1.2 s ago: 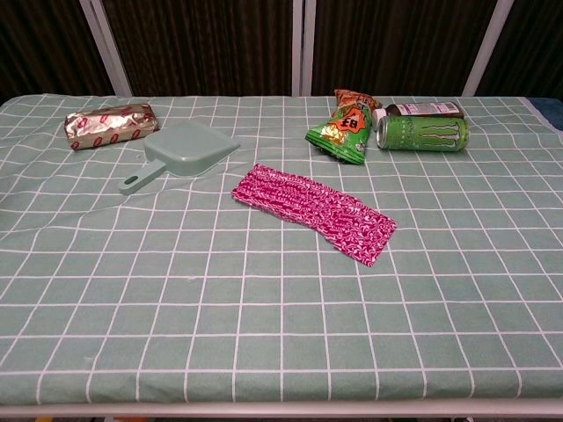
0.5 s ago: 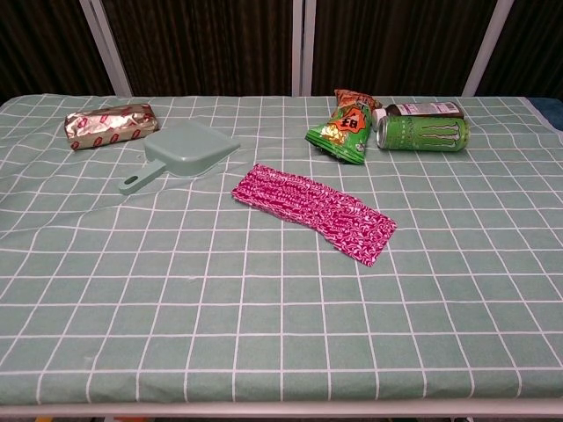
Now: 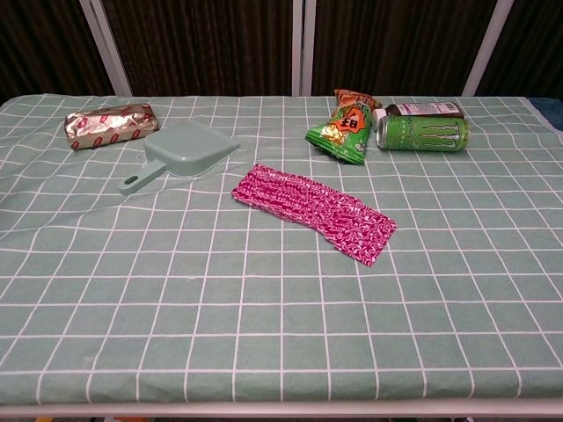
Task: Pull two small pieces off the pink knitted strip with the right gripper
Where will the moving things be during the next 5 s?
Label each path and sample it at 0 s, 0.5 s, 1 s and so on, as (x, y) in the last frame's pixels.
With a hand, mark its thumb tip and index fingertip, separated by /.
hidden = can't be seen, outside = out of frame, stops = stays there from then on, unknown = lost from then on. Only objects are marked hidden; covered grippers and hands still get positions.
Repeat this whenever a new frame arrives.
pink patterned card piece: (366, 236) (366, 236) (366, 236) (366, 236) (365, 235) (367, 233) (407, 229) (445, 229) (482, 230) stops
pink patterned card piece: (361, 232) (361, 232) (361, 232) (361, 232) (360, 232) (362, 230) (380, 227) stops
right robot hand: outside (561, 160)/(502, 143) (502, 201)/(446, 190) (449, 225)/(405, 219) (413, 227)/(374, 223) (411, 230)/(371, 223) (449, 229)/(408, 219) (475, 219)/(433, 210) (498, 207)/(454, 200) (440, 211)/(398, 203) (431, 225)/(393, 219)

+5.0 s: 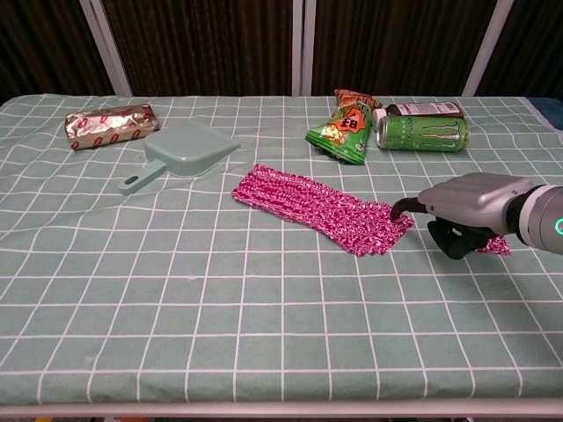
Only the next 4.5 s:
pink patterned card piece: (383, 228) (391, 243) (390, 266) (388, 273) (388, 273) (388, 273) (382, 280) (369, 296) (364, 304) (361, 310)
right robot hand: (431, 225)/(393, 219) (440, 236)/(405, 241) (435, 261)/(398, 266) (417, 272)/(385, 286) (435, 247)/(405, 258) (441, 238)/(408, 244) (434, 248)/(399, 252) (416, 261)/(380, 266) (416, 229)/(376, 232) (422, 186)/(377, 186)

